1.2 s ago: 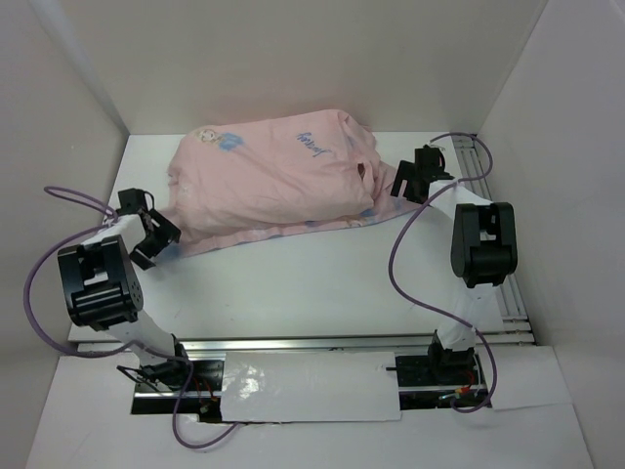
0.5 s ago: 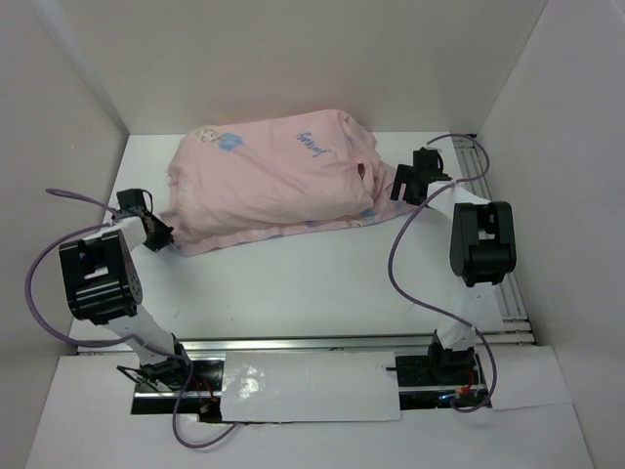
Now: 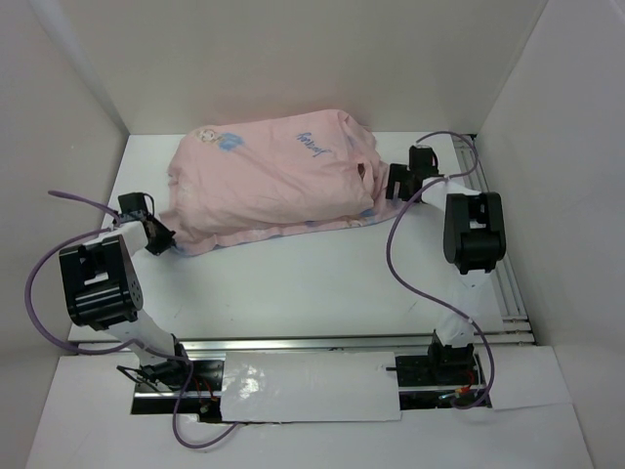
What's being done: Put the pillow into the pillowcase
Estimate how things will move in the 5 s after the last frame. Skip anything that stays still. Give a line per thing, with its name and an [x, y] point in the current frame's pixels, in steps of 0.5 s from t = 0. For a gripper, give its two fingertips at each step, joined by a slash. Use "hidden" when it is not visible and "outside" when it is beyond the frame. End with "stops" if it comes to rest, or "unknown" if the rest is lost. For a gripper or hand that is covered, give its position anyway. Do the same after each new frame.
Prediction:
pink and blue Elsa pillowcase: [278, 183] [278, 183] [264, 154] [278, 180] [310, 167] [299, 227] [292, 251] [294, 247] stops
robot's left gripper: [172, 244]/[172, 244] [172, 246]/[172, 246] [105, 126]/[105, 126] [23, 70]/[23, 70] outside outside [150, 164]/[154, 161] [145, 167]/[173, 151] [197, 212]/[226, 199] [237, 240]/[266, 234] [219, 238]/[246, 227]
robot's right gripper: [391, 196]/[418, 200] [400, 198]/[400, 198] [433, 136]/[433, 136] [555, 62]/[555, 62] outside outside [440, 145]/[445, 145] [417, 141]/[449, 147] [375, 218]/[408, 221] [395, 272]/[403, 275] [444, 279]/[444, 279]

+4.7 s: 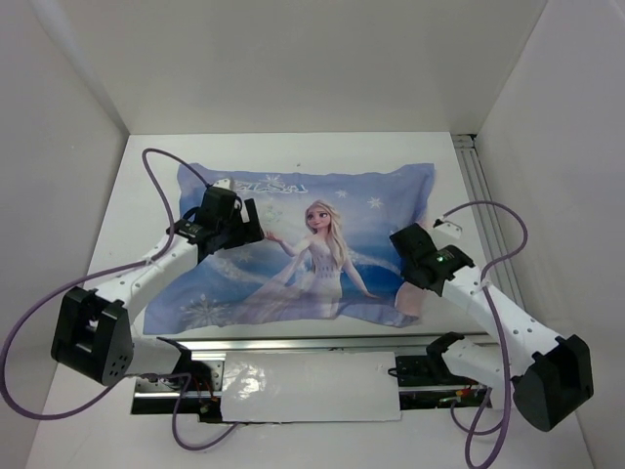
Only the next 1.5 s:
robot's left gripper: [232, 240]/[261, 233] [211, 235]/[239, 222] [196, 234]/[225, 221] [178, 222]/[208, 205]
robot's right gripper: [417, 276]/[417, 276] [456, 251]/[479, 282] [436, 231]/[467, 252] [412, 210]/[445, 224]

